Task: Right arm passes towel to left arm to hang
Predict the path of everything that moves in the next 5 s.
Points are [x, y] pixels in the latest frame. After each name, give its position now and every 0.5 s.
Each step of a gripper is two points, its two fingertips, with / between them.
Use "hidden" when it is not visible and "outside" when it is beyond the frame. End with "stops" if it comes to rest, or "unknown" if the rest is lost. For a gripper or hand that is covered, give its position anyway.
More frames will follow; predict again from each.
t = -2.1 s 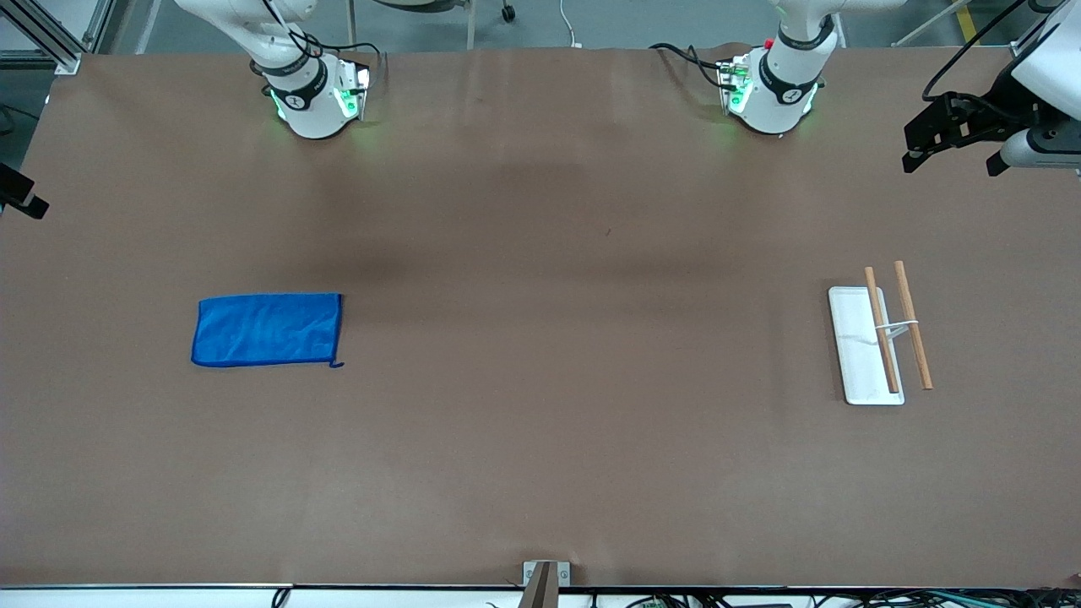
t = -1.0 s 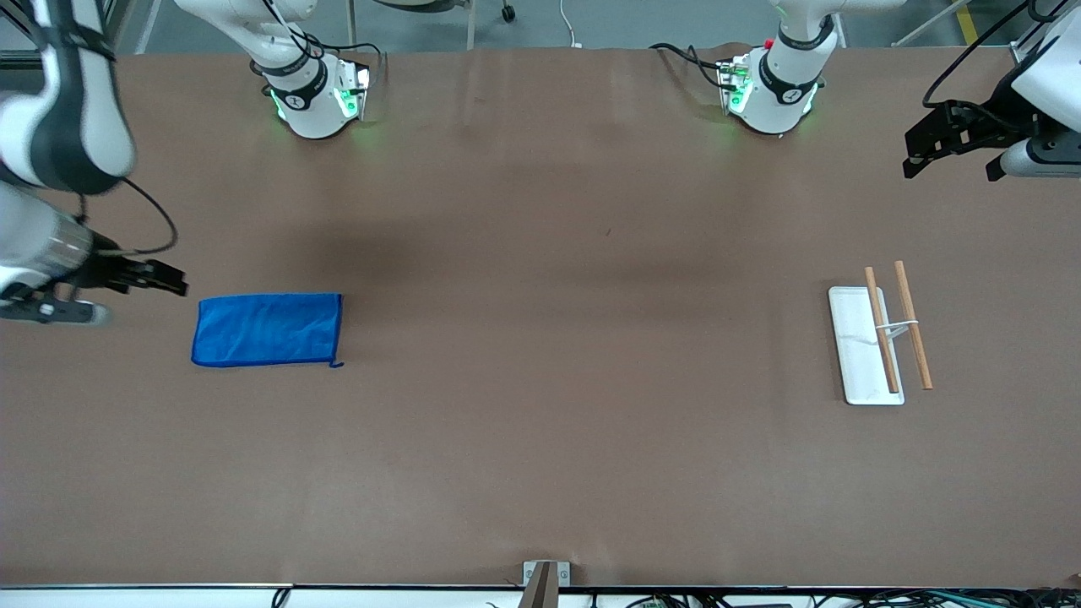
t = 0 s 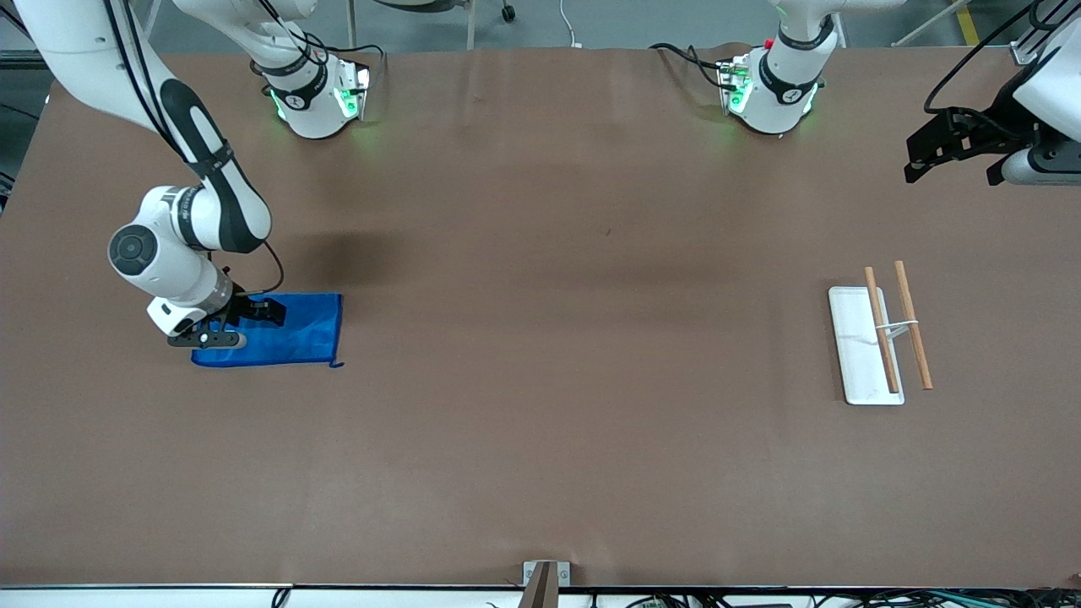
blue towel: [267, 329] [271, 327] [275, 325] [290, 319] [357, 312] [443, 294] [557, 256] [606, 213] [629, 184] stops
robot's left gripper: [910, 177]/[985, 179] [913, 177]/[988, 179] [910, 180]/[985, 182] [907, 183]/[981, 185] [874, 172]/[940, 181] [820, 146]/[862, 168] [784, 143]/[790, 170] [734, 156]/[730, 181] [658, 172]/[659, 192] [650, 186]/[649, 198] [647, 190]/[645, 201]
robot's right gripper: [236, 321]/[277, 321] [249, 324]/[275, 324] [260, 314]/[261, 314] [255, 307]/[256, 307] [322, 305]/[324, 305] [430, 280]/[431, 280] [546, 245]/[547, 245] [601, 204]/[601, 204] [627, 173]/[627, 173] stops

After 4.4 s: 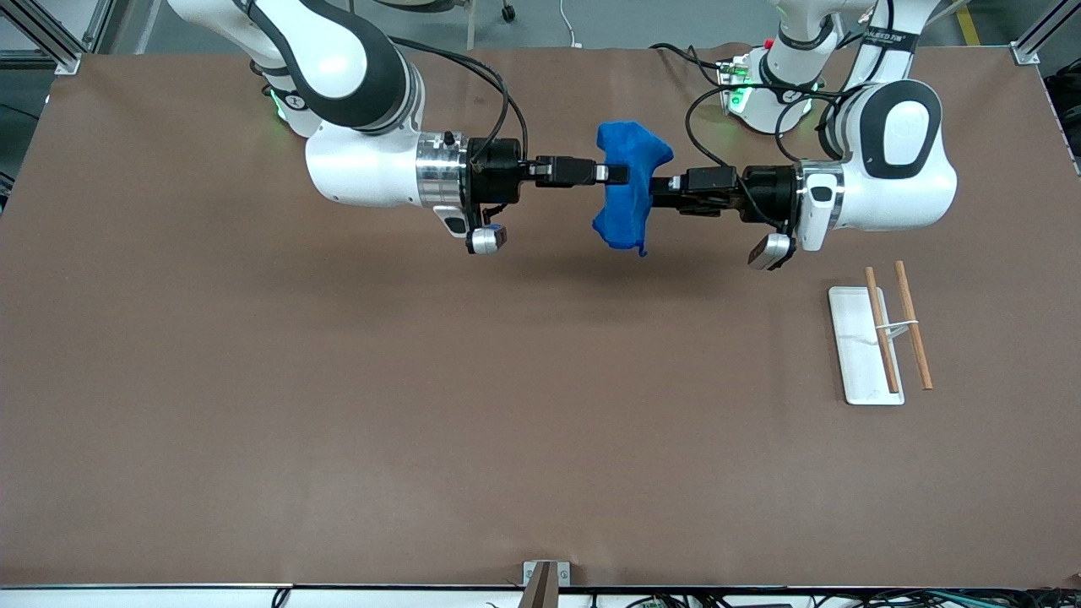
blue towel: [630, 182] [629, 185] [629, 188] [633, 203] [665, 243] [760, 273] [854, 303] [902, 322] [880, 325] stops
robot's left gripper: [651, 186]/[650, 198] [647, 189]/[645, 200] [644, 205]/[644, 205] [652, 208]/[652, 209] [696, 226]/[697, 227] [839, 265]/[840, 266] [949, 297]/[950, 297] [991, 305]/[992, 305] [999, 301]/[1005, 300] [1023, 296]/[1062, 294] [965, 286]/[1024, 286]
robot's right gripper: [627, 173]/[627, 173] [627, 173]/[627, 173] [627, 173]/[627, 173] [625, 176]/[626, 176] [550, 239]/[567, 231] [389, 305]/[428, 299] [179, 308]/[235, 312] [47, 223]/[113, 237] outside/[67, 212] [14, 215]/[83, 229] outside/[64, 227]

